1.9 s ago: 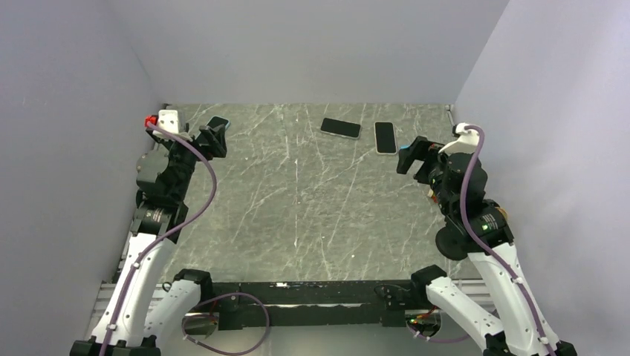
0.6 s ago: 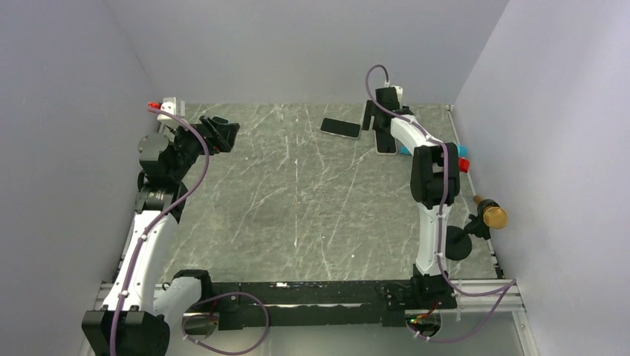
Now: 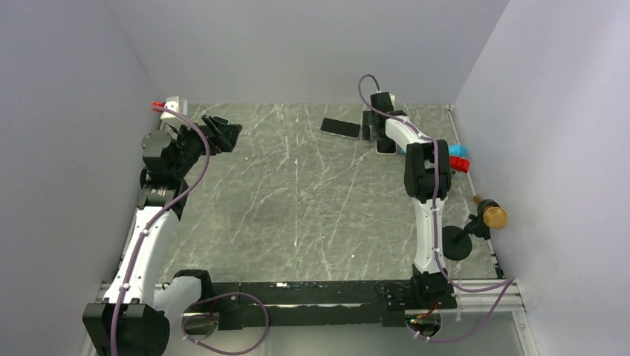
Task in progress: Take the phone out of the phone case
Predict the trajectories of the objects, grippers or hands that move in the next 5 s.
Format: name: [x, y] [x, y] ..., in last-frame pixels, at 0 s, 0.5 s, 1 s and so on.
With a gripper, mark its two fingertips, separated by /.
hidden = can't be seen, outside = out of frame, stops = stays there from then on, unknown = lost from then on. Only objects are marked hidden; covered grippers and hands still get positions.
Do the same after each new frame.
black smartphone: [385, 138] [385, 138] [382, 160] [379, 173] [370, 174] [352, 172] [334, 171] [326, 175] [322, 178] stops
beige phone case: [385, 138] [385, 138] [382, 160] [379, 173] [370, 174] [352, 172] [334, 171] [326, 175] [322, 178] stops
robot's left gripper: [215, 126]/[239, 125] [215, 126]/[239, 125] [219, 129]/[242, 126] [235, 135]/[258, 132] [245, 138]/[267, 136] [290, 158]/[307, 164] [303, 171]/[320, 180] [306, 179]/[319, 186] [314, 183]/[315, 183] [317, 186]/[318, 187] [316, 172]/[316, 173]
robot's right gripper: [371, 140]/[395, 141] [374, 140]/[397, 141] [375, 149]/[393, 151] [365, 174]/[390, 178] [369, 173]/[383, 174] [349, 176]/[367, 182] [333, 161]/[344, 175] [325, 163]/[334, 178] [318, 164]/[328, 179] [336, 150]/[356, 163] [344, 156]/[368, 157]

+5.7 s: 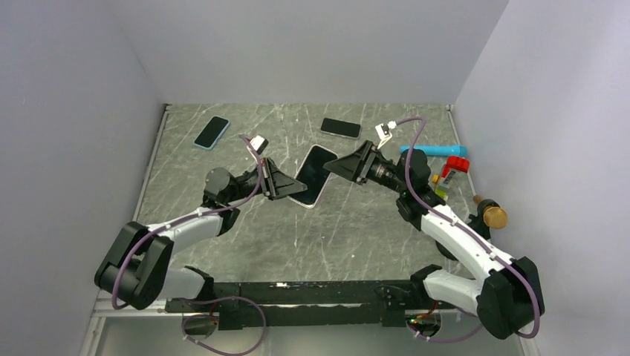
robot's left gripper: [308, 186]/[307, 186] [309, 190]/[307, 189] [299, 205]/[299, 205] [296, 200]/[296, 201] [297, 200]/[297, 200] [293, 211]/[293, 211] [297, 208]/[297, 208] [306, 202]/[307, 204] [293, 186]/[294, 186] [281, 193]/[291, 197] [287, 213]/[290, 220]
robot's right gripper: [324, 165]/[329, 167] [316, 169]/[316, 170] [320, 170]/[320, 171] [318, 171]/[318, 171] [317, 167]/[317, 167] [307, 169]/[307, 169] [309, 164]/[308, 165] [304, 163]/[304, 163] [298, 152]/[298, 154] [306, 169]/[306, 170] [318, 164]/[317, 165]

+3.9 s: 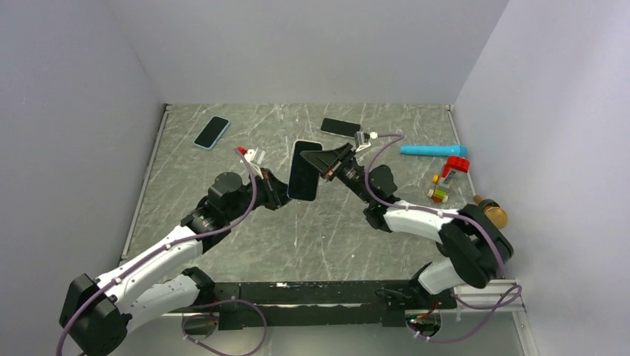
black smartphone: [305, 170] [310, 175] [315, 180] [319, 183] [316, 185] [313, 187] [305, 181] [297, 170] [291, 166] [291, 169] [291, 172]
beige phone case: [305, 170] [310, 175] [315, 180] [319, 183] [316, 185] [313, 187] [305, 181] [297, 170] [291, 166] [291, 169] [291, 172]
robot's left gripper: [297, 187]/[298, 188] [285, 188]/[295, 191] [280, 211]/[287, 219] [298, 218]/[296, 223] [301, 215]/[300, 218] [301, 212]/[302, 215] [304, 201]/[304, 201] [295, 187]/[295, 187] [290, 184]/[290, 184] [290, 186]/[290, 186] [291, 189]/[291, 189]
robot's right gripper: [300, 153]/[299, 154] [302, 162]/[302, 163] [318, 163]/[318, 164] [317, 166]/[317, 167] [315, 168]/[314, 169] [308, 173]/[308, 174] [302, 168]/[302, 168] [306, 195]/[309, 196] [302, 203]/[303, 202] [300, 205]/[300, 203] [298, 200]/[298, 199]

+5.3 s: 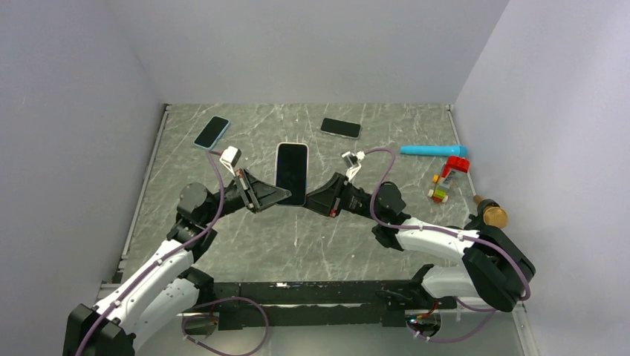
black smartphone: [291, 174] [290, 181] [254, 193] [229, 193] [214, 192] [209, 194] [209, 198] stops
beige phone case: [291, 174] [290, 181] [336, 186] [368, 185] [374, 183] [375, 185] [377, 189] stops
robot's left gripper: [291, 192]/[291, 192] [291, 197]/[291, 197] [266, 207]/[266, 207] [240, 210]/[240, 210] [224, 197]/[224, 197] [211, 206]/[216, 188] [195, 203]/[207, 178] [239, 148]/[264, 140] [244, 153]/[267, 150] stops
robot's right gripper: [296, 201]/[296, 200] [296, 203]/[297, 203] [341, 203]/[344, 204] [370, 202]/[372, 204] [369, 193]/[370, 196] [371, 193]/[378, 205] [367, 202]/[388, 215] [342, 159]/[368, 163] [348, 126]/[369, 138] [346, 109]/[362, 122] [324, 131]/[345, 135]

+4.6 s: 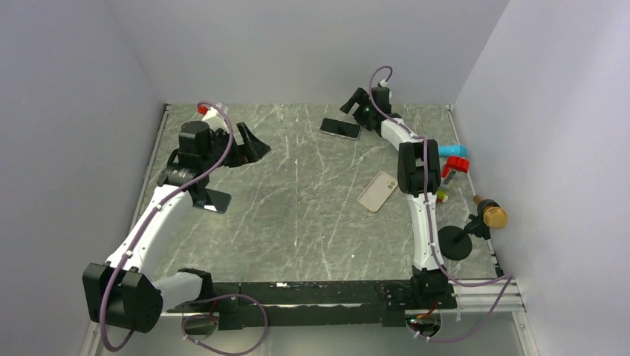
black smartphone with dark edges: [341, 128] [333, 131] [326, 134] [324, 146] [323, 164] [323, 177] [332, 193] [335, 185] [321, 179] [309, 178] [313, 191]
robot's left gripper: [248, 152]/[269, 147] [247, 151]/[267, 146] [247, 150]/[266, 145] [247, 151]/[266, 146] [249, 152]/[268, 147] [250, 153]/[268, 147] [259, 156]/[278, 154] [283, 164]/[301, 171] [299, 175]/[315, 186] [301, 176]/[306, 179] [303, 188]/[305, 190]
robot's right gripper: [341, 111]/[356, 123] [318, 137]/[340, 139] [315, 143]/[334, 140] [319, 163]/[337, 159] [316, 186]/[340, 181] [316, 177]/[333, 175] [322, 190]/[341, 194] [332, 176]/[342, 190] [323, 163]/[322, 181] [310, 167]/[309, 185] [318, 182]/[334, 194]

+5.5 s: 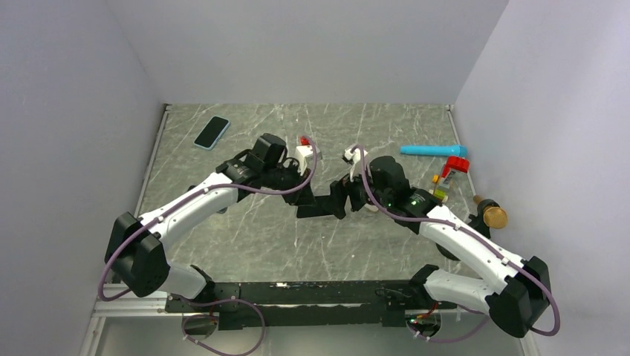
black smartphone with dark edges: [318, 206] [320, 215] [323, 212] [328, 189] [334, 166] [329, 161] [321, 160] [316, 162] [320, 176] [311, 195] [310, 190]
robot's left gripper: [315, 201]/[316, 203] [315, 208]/[316, 210] [317, 211]/[317, 213] [303, 182]/[314, 204] [309, 175]/[322, 195] [314, 180]/[319, 187] [313, 179]/[317, 183] [317, 184]/[318, 185] [318, 196]/[318, 197] [307, 219]/[307, 219] [298, 220]/[298, 227]
robot's right gripper: [324, 205]/[343, 189] [323, 213]/[328, 205] [319, 221]/[320, 215] [320, 214]/[321, 214] [333, 163]/[334, 164] [326, 155]/[326, 156] [325, 155]/[325, 155] [314, 158]/[314, 158] [316, 158]/[323, 157] [307, 181]/[307, 180] [306, 174]/[306, 175]

